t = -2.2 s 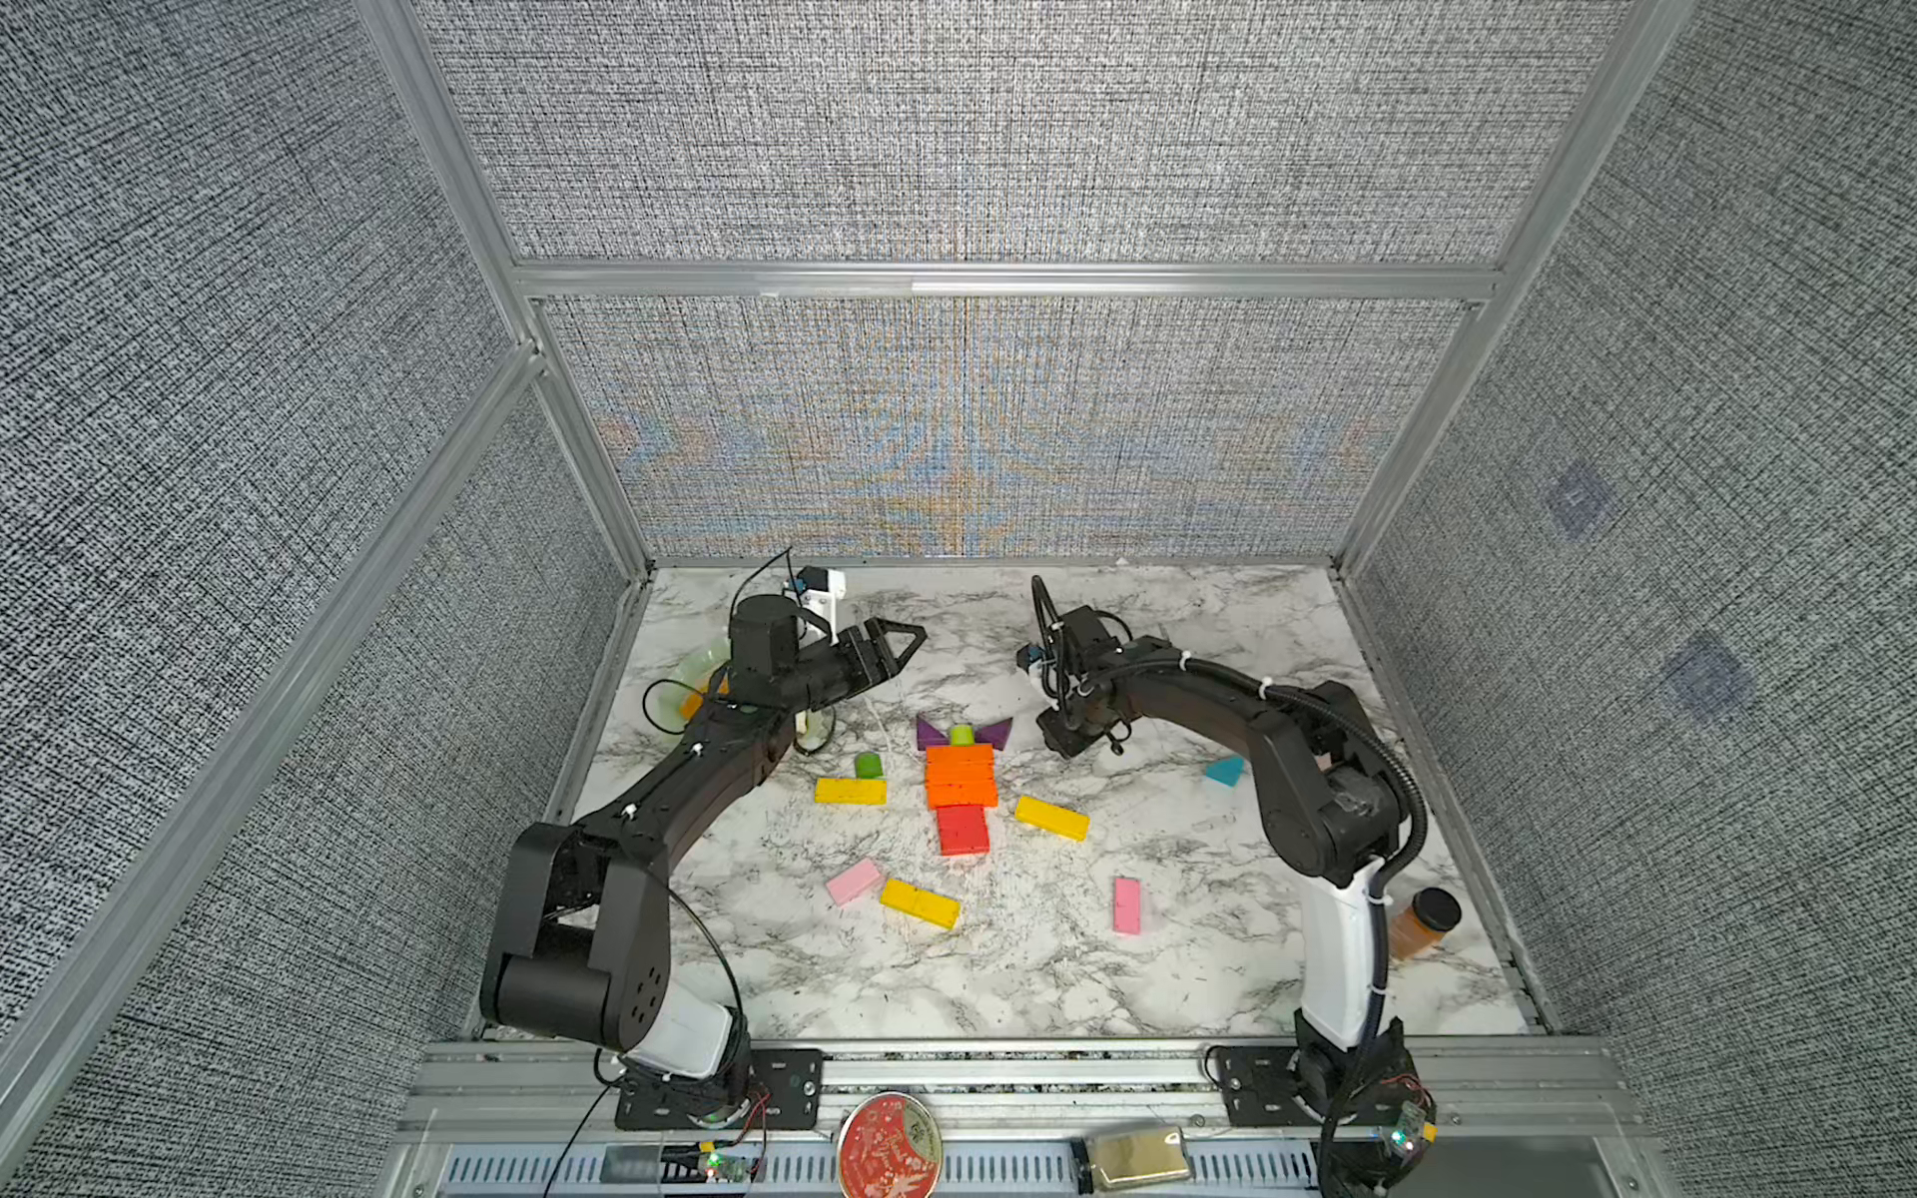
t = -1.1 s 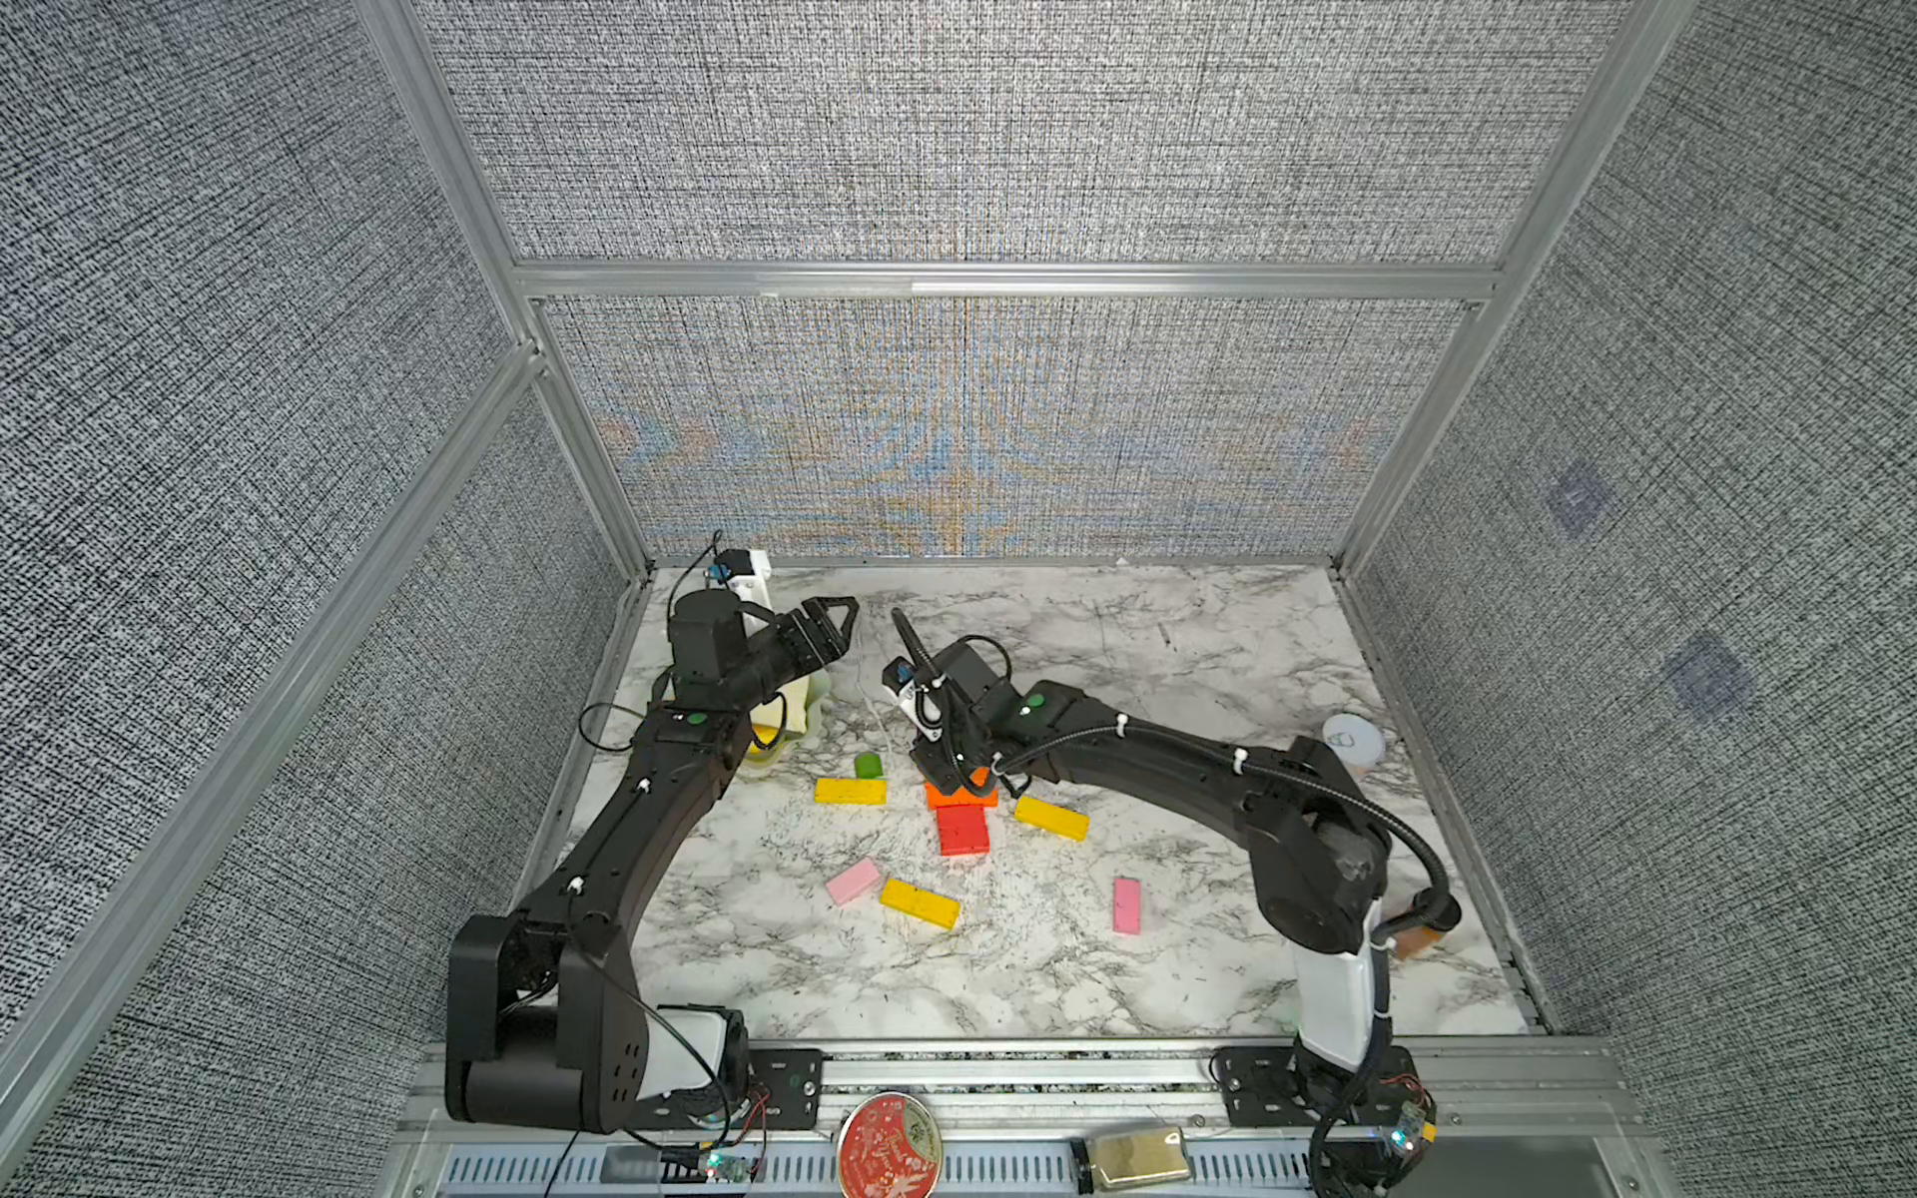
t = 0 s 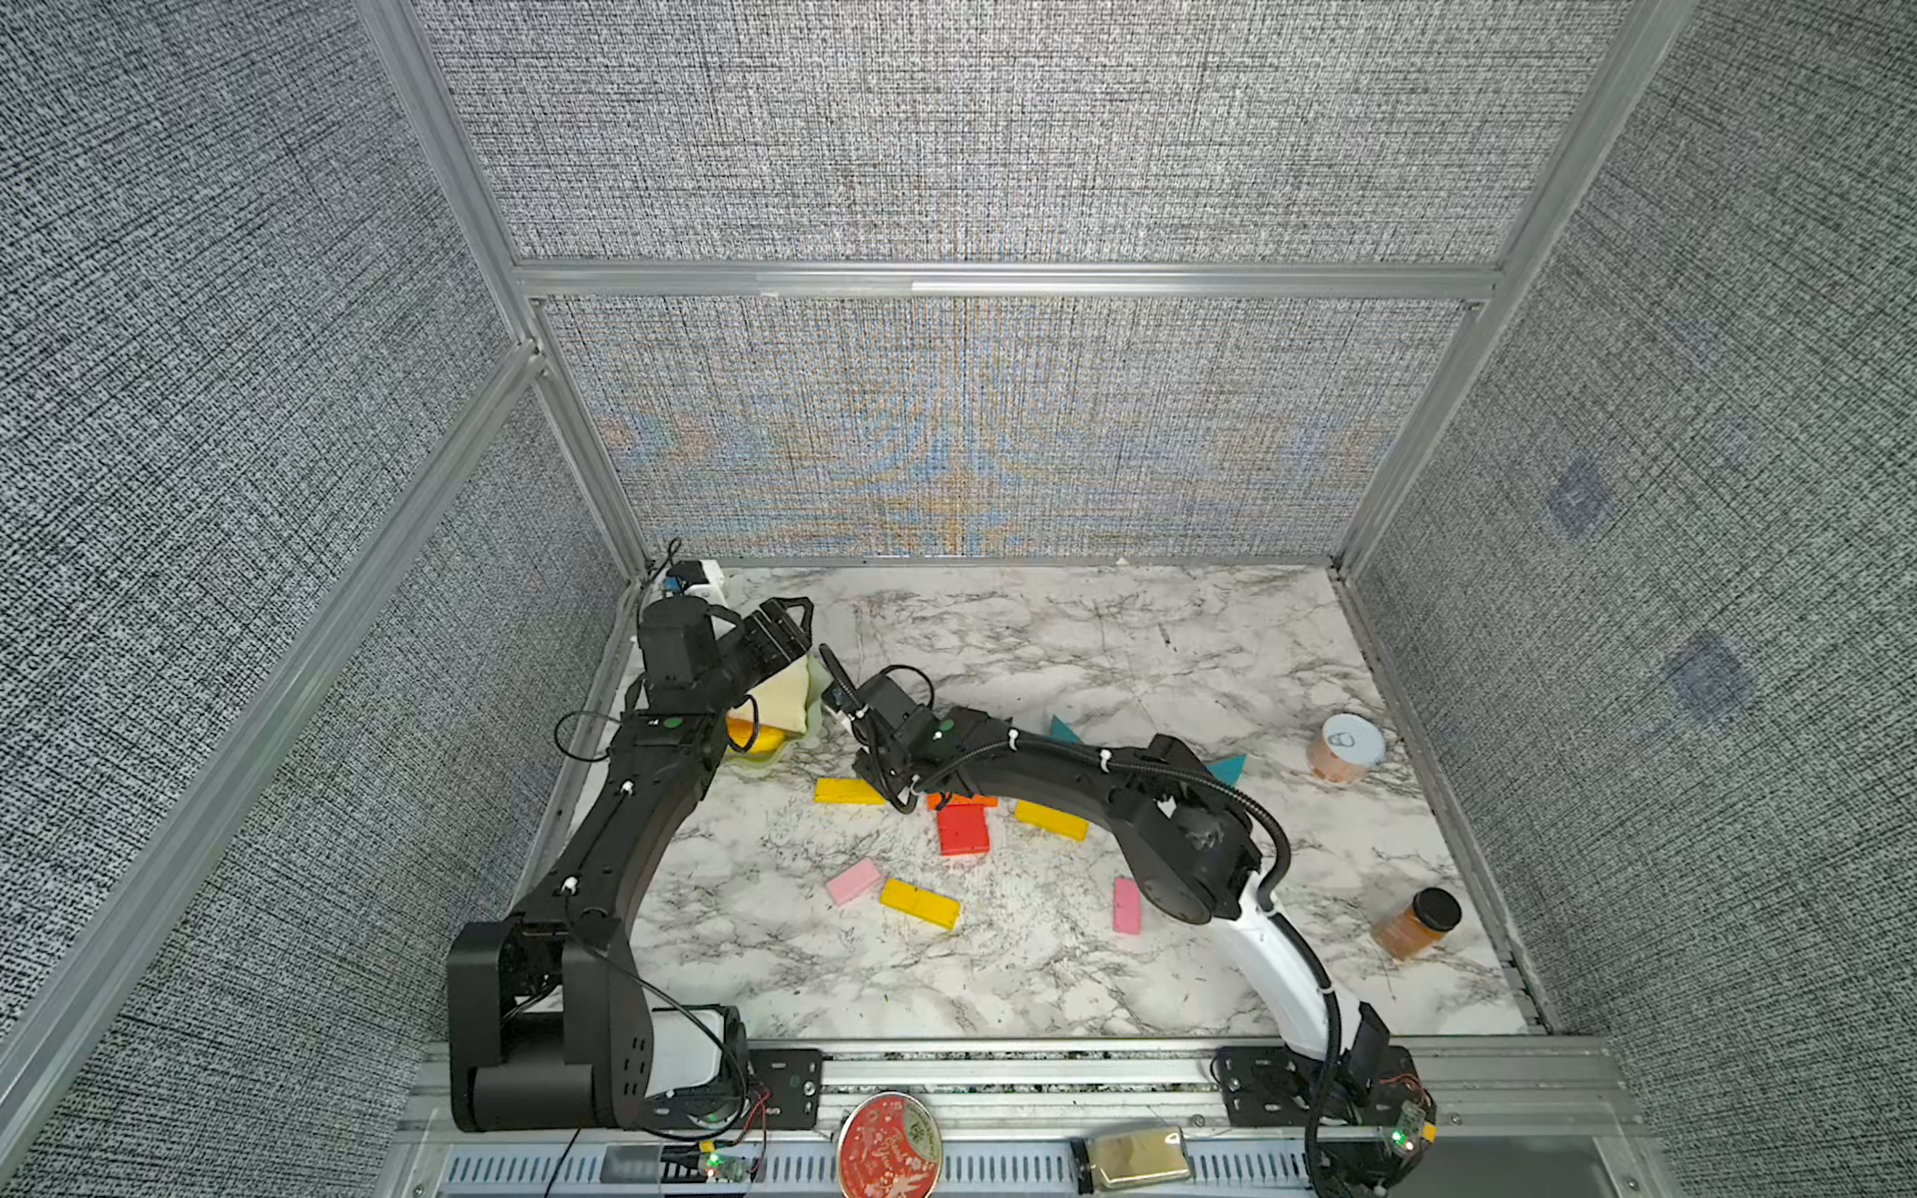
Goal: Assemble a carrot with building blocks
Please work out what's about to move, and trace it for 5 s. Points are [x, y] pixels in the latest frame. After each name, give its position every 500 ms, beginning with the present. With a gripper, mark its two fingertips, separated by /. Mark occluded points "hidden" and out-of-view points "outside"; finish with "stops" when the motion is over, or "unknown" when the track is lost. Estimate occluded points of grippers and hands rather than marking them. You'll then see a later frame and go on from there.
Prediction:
robot's left gripper: [769, 629]/[808, 603] [774, 628]/[812, 602] [777, 627]/[814, 602] [777, 624]/[814, 598] [775, 623]/[812, 598] [779, 624]/[816, 599] [779, 624]/[815, 599] [780, 624]/[816, 599] [792, 630]/[826, 605] [873, 648]/[905, 628] [873, 645]/[905, 626]
robot's right gripper: [872, 756]/[884, 742] [856, 784]/[872, 762] [848, 804]/[864, 780] [838, 801]/[858, 774] [841, 778]/[865, 748] [848, 775]/[868, 751] [849, 761]/[861, 745] [984, 722]/[1000, 710] [1104, 756]/[1122, 750] [1126, 760]/[1145, 756] [1098, 751]/[1118, 746]

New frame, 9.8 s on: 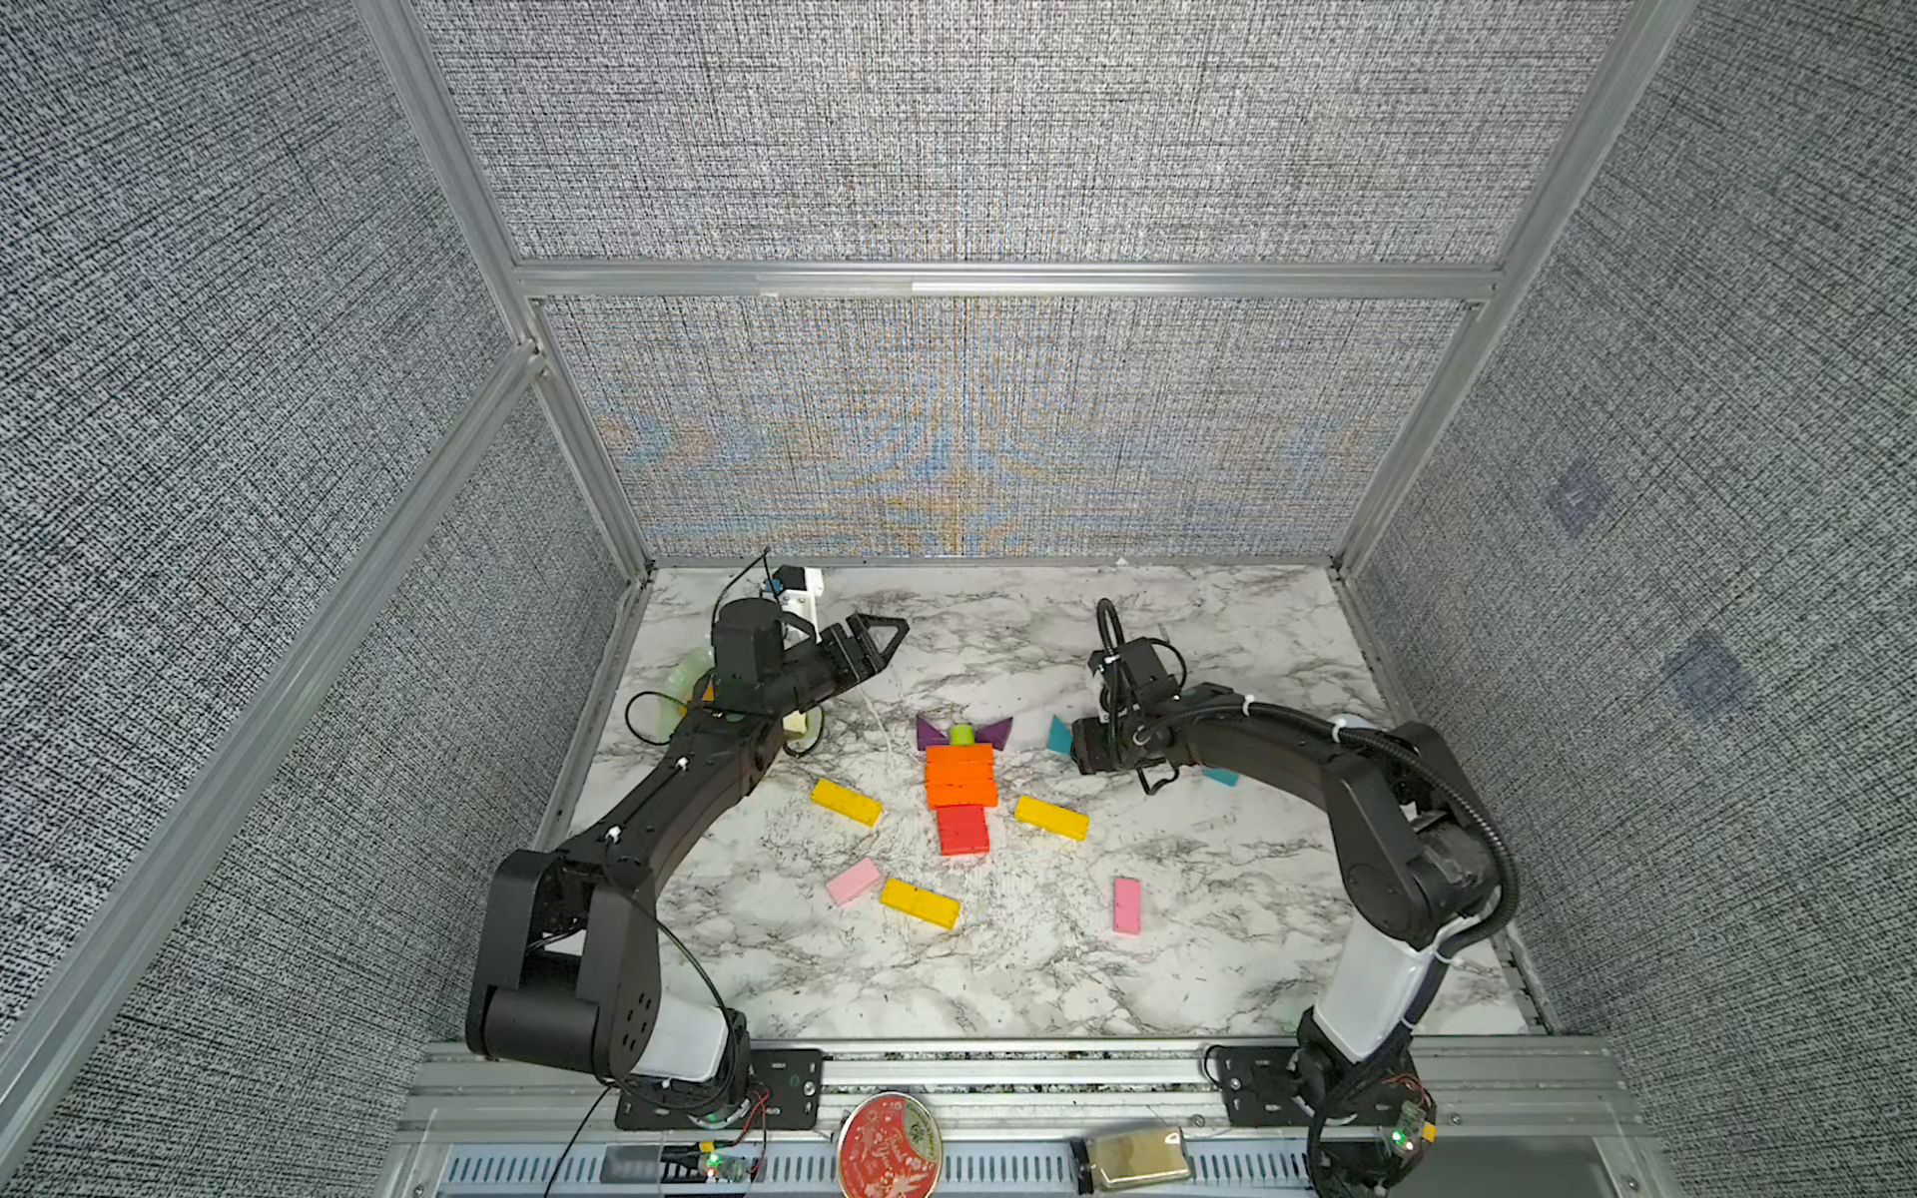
teal triangular block: [1225, 770] [1225, 770] [1225, 770] [1225, 770] [1222, 770] [1212, 772] [1177, 758] [1150, 746] [1137, 743] stops
robot's right gripper: [1074, 754]/[1109, 750] [1075, 750]/[1111, 745] [1117, 730]/[1161, 728] [1215, 753]/[1265, 773] [1208, 761]/[1241, 774] [1200, 764]/[1220, 771] [1170, 751]/[1188, 757] [1133, 736]/[1150, 742] stops

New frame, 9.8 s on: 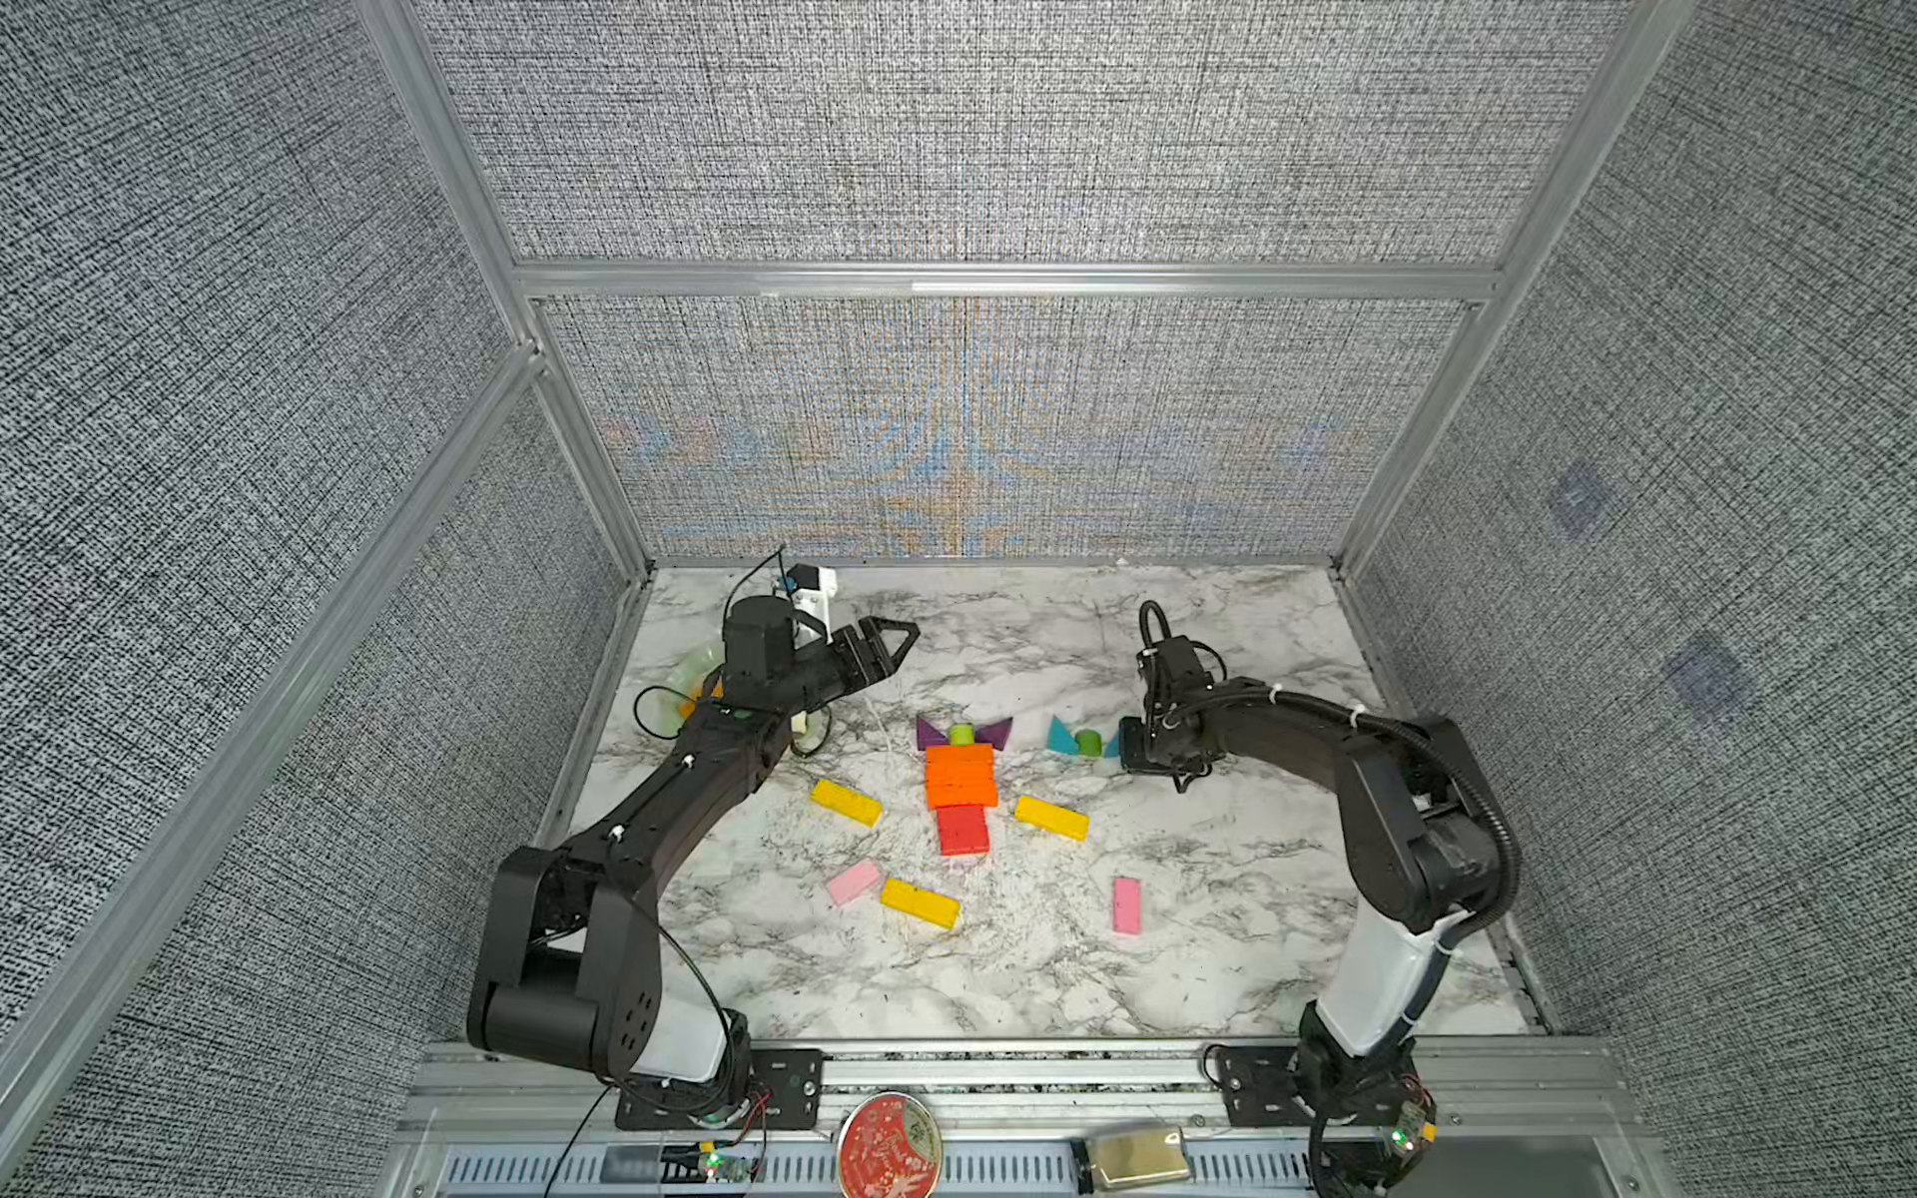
yellow rectangular block: [1051, 818] [1051, 818] [1051, 818] [1055, 819] [1075, 826] [1096, 829] [1092, 812] [1096, 797] [1106, 786] [1098, 780] [1092, 771]
robot's right gripper: [1123, 761]/[1142, 763] [1115, 758]/[1133, 759] [1095, 800]/[1124, 796] [1022, 806]/[1061, 791] [1042, 822]/[1061, 812] [1080, 830]/[1094, 823] [1068, 808]/[1097, 791] [1106, 814]/[1142, 802] [1120, 811]/[1151, 804] [1100, 797]/[1131, 790] [1097, 787]/[1129, 781]

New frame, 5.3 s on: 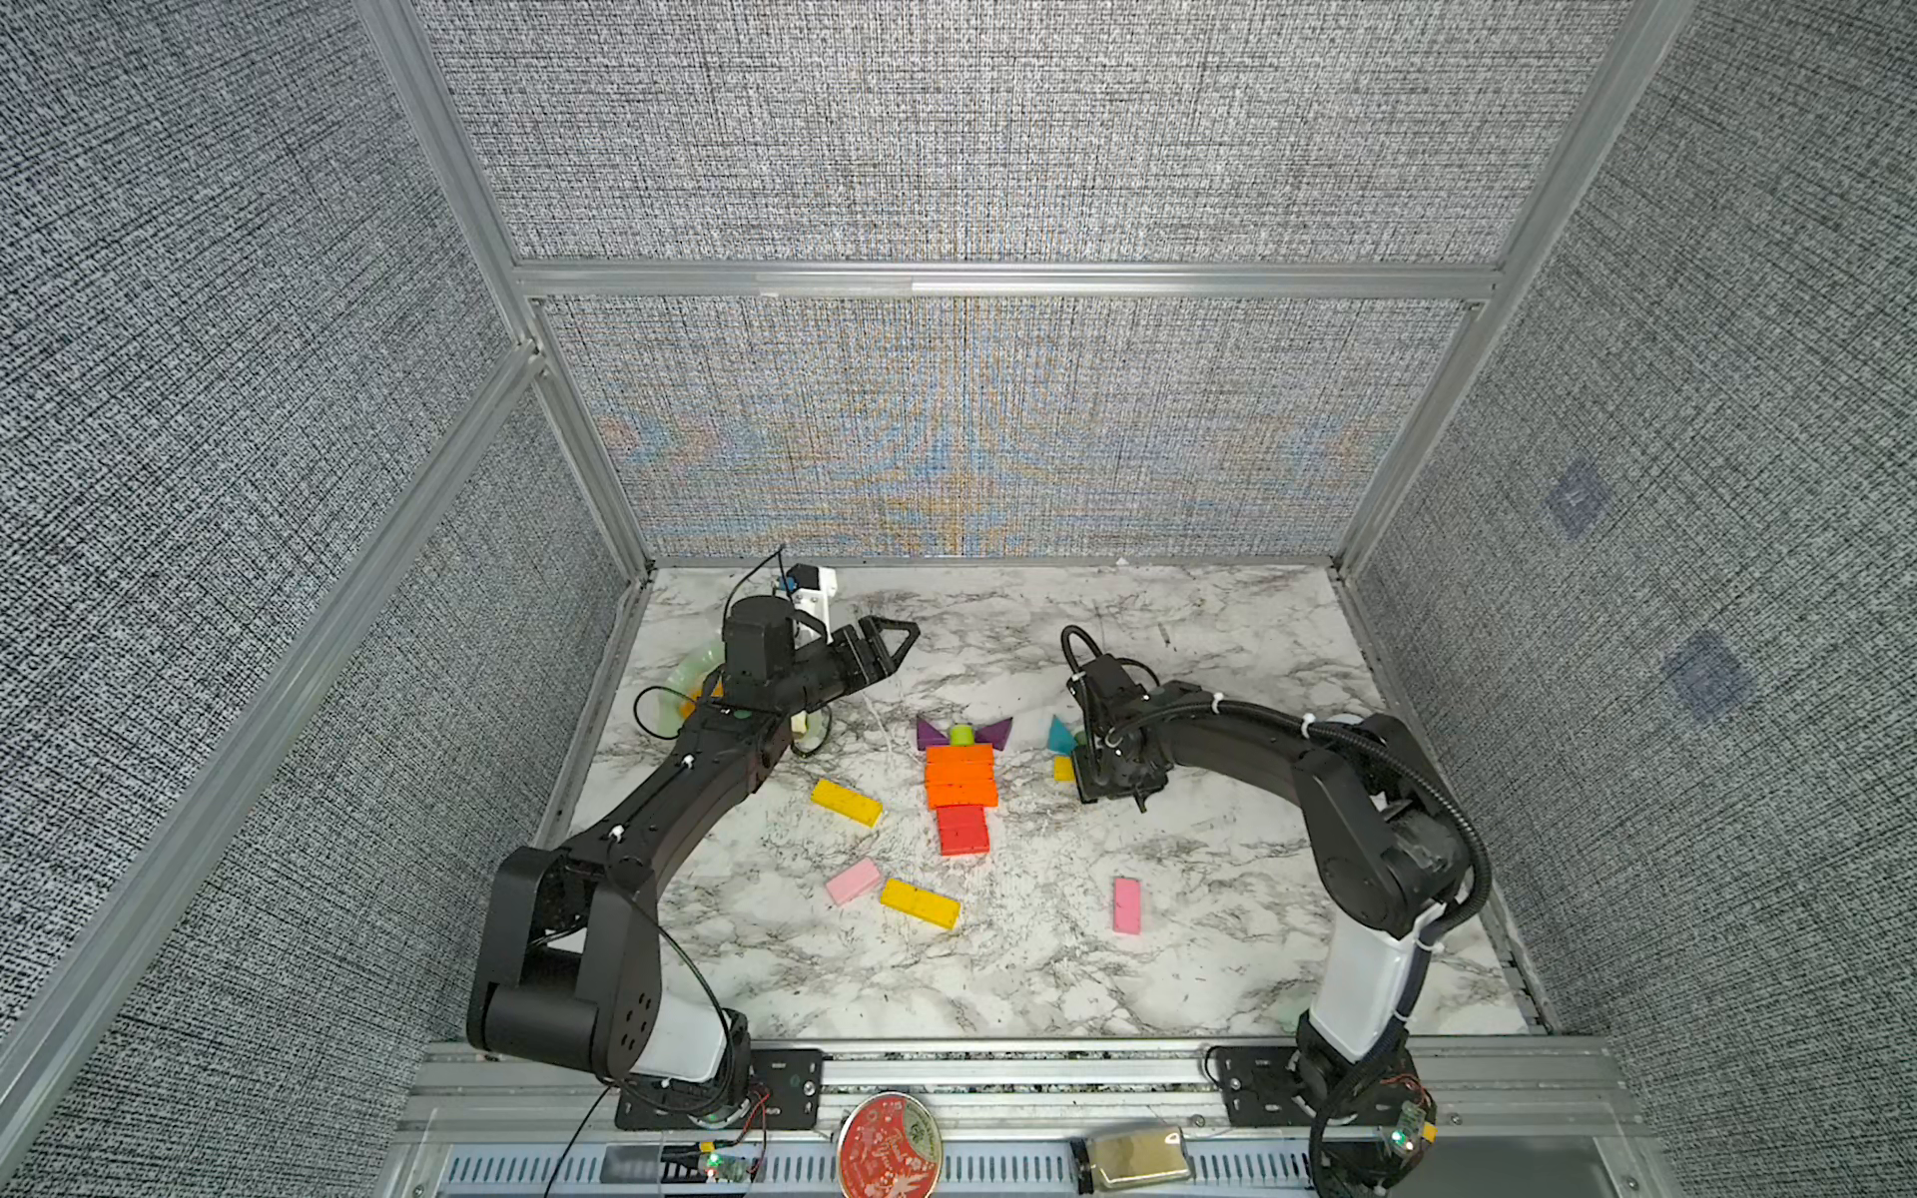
yellow rectangular block: [920, 901] [920, 901] [920, 901] [920, 901] [920, 901] [920, 901] [920, 901] [919, 901] [923, 897] [1021, 828] [1090, 815]
robot's left gripper: [883, 647]/[917, 630] [883, 646]/[917, 630] [883, 646]/[917, 630] [883, 646]/[917, 630] [882, 646]/[917, 629] [875, 642]/[910, 626] [815, 621]/[855, 603] [815, 625]/[855, 606] [815, 627]/[854, 607] [822, 627]/[858, 607] [830, 630]/[864, 609]
robot's right gripper: [1086, 789]/[1126, 783] [1094, 781]/[1135, 777] [1094, 777]/[1135, 774] [1096, 753]/[1137, 751] [1104, 738]/[1145, 743] [1048, 739]/[1083, 733] [931, 887]/[954, 854] [909, 910]/[929, 875] [914, 913]/[924, 895] [1034, 827]/[1048, 812] [1075, 818]/[1090, 806]

